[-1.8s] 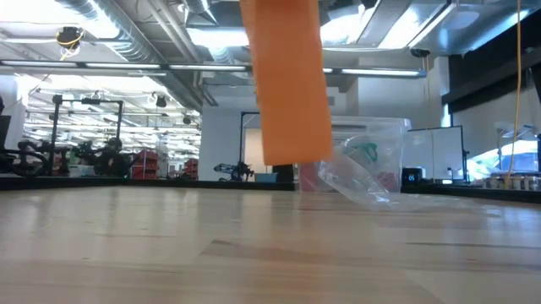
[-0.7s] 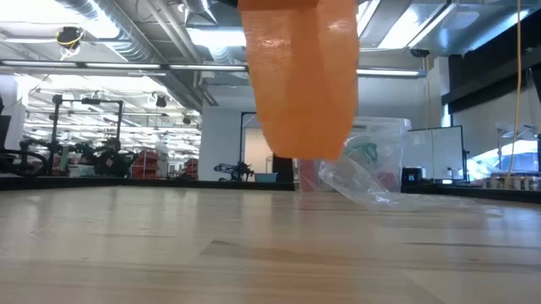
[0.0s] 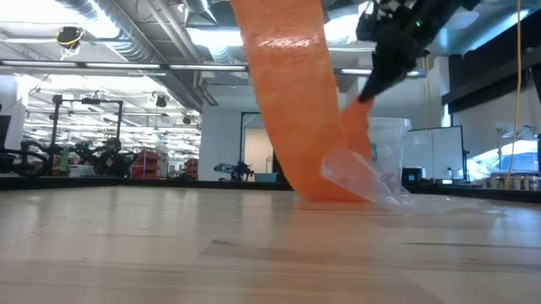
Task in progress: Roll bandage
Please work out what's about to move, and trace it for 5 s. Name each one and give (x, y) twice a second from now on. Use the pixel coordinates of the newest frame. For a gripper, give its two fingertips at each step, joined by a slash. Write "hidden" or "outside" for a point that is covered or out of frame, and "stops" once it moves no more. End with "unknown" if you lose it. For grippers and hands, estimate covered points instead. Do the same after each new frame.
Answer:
orange bandage: (306, 101) (299, 98) (298, 98) (298, 98) (299, 98) (301, 98) (306, 97) (309, 92) stops
robot's left gripper: outside outside outside outside outside outside outside outside (215, 19)/(215, 19) (223, 31)/(223, 31) (227, 20)/(227, 20)
robot's right gripper: (361, 102)/(362, 103) (386, 25)/(383, 39) (328, 16)/(323, 37) (295, 62)/(296, 73) (284, 78)/(286, 83) (285, 64)/(285, 64) (284, 12)/(284, 12) outside outside stops

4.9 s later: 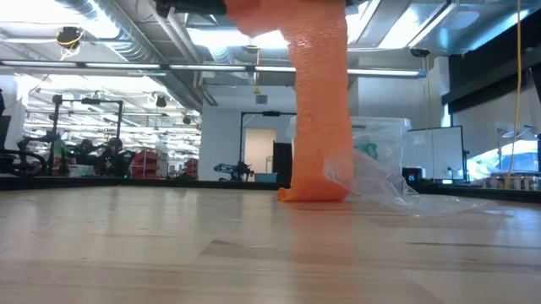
orange bandage: (311, 91) (311, 91) (311, 91) (308, 94) (304, 98) (292, 101) (284, 101) (298, 103) (311, 104) (313, 109) (303, 111)
robot's left gripper: (227, 18)/(227, 18) (227, 18)/(227, 18) (226, 10)/(226, 10) (227, 7)/(227, 7) (228, 14)/(228, 14) (239, 34)/(239, 34) (242, 42)/(242, 42) (243, 62)/(243, 62) (240, 60)/(240, 60) (233, 9)/(233, 9) outside
robot's right gripper: outside outside outside outside outside outside outside outside outside (291, 43)/(290, 44) (353, 34)/(342, 49)

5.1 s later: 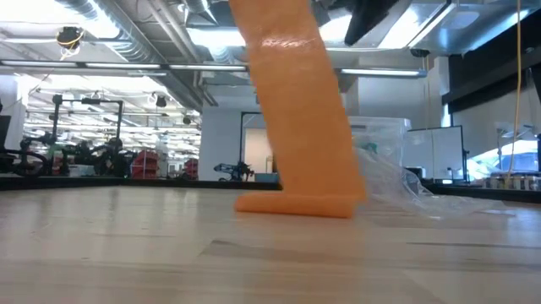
orange bandage: (301, 111) (301, 111) (301, 111) (301, 109) (301, 107) (294, 103) (288, 102) (287, 106) (282, 116) (276, 127) (282, 132)
robot's left gripper: outside outside outside outside outside (243, 19)/(243, 19) (254, 49)/(254, 49) (255, 50)/(255, 50) (255, 54)/(255, 54) (248, 89)/(248, 89) (254, 97)/(254, 97)
robot's right gripper: (361, 28)/(350, 43) (298, 7)/(299, 29) (271, 30)/(277, 47) (288, 43)/(288, 44) outside outside outside outside (266, 42)/(273, 57) (277, 59)/(288, 78) (267, 69)/(277, 88)

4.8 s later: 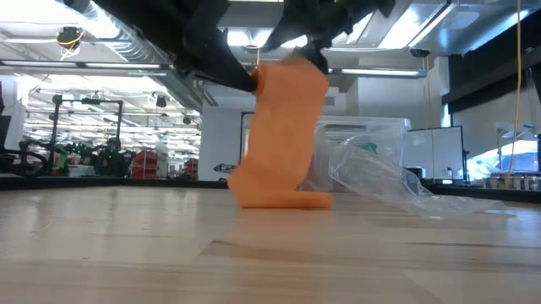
orange bandage: (281, 131) (283, 133) (287, 129) (291, 131) (293, 132) (293, 132) (293, 132) (292, 134) (292, 137) (296, 136) (301, 132)
robot's left gripper: (253, 95)/(253, 95) (254, 99)/(254, 99) (254, 98)/(254, 98) (253, 99)/(253, 99) (254, 97)/(254, 97) (253, 98)/(253, 98) (254, 98)/(254, 98) (250, 107)/(250, 107) (251, 101)/(251, 101) (256, 93)/(256, 93) (257, 90)/(257, 90)
robot's right gripper: (263, 54)/(273, 74) (271, 65)/(280, 85) (270, 33)/(278, 56) (267, 51)/(273, 79) (288, 38)/(289, 69) (291, 51)/(293, 80) (268, 30)/(274, 58) (264, 22)/(270, 50) (273, 41)/(281, 58) (325, 40)/(319, 55) (378, 86)/(366, 88)

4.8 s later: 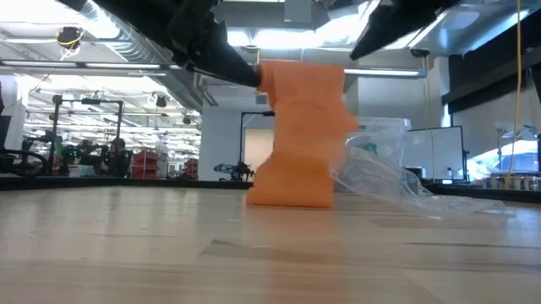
orange bandage: (301, 133) (301, 131) (300, 131) (298, 130) (310, 60) (311, 41) (313, 46) (320, 60) (324, 64) (314, 59) (309, 56)
clear plastic bag: (396, 184) (396, 184) (396, 184) (397, 184) (411, 184) stops
robot's left gripper: (257, 90)/(257, 90) (259, 88)/(259, 88) (259, 88)/(259, 88) (255, 88)/(255, 88) (254, 85)/(254, 85) (250, 84)/(250, 84) (253, 87)/(253, 87) (261, 112)/(261, 112) (283, 124)/(283, 124) (292, 70)/(292, 70) (282, 29)/(282, 29)
robot's right gripper: (367, 51)/(354, 58) (379, 116)/(367, 128) (341, 115)/(334, 126) (318, 97)/(315, 103) outside outside outside outside outside (256, 51)/(257, 54) (281, 27)/(284, 51)

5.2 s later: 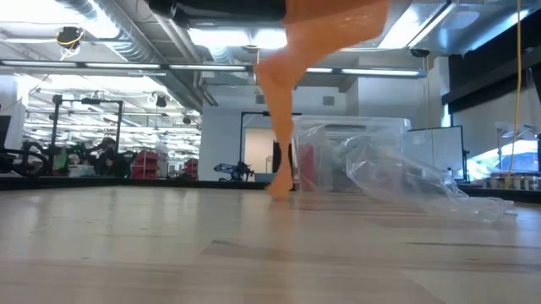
orange bandage: (311, 52) (313, 56) (273, 110) (265, 116) (263, 111) (270, 96) (279, 93) (291, 90) (298, 86) (303, 83) (305, 85)
robot's left gripper: (282, 27)/(282, 27) (275, 11)/(275, 11) (221, 63)/(221, 63) (201, 83)/(201, 83) (200, 50)/(200, 50) (217, 28)/(217, 28) (227, 6)/(227, 6) outside outside outside outside
robot's right gripper: (292, 21)/(293, 47) (293, 32)/(294, 55) (293, 32)/(292, 52) (335, 19)/(325, 38) (389, 32)/(371, 58) (361, 57)/(347, 79) (334, 68)/(325, 86) (310, 59)/(302, 80) outside outside outside

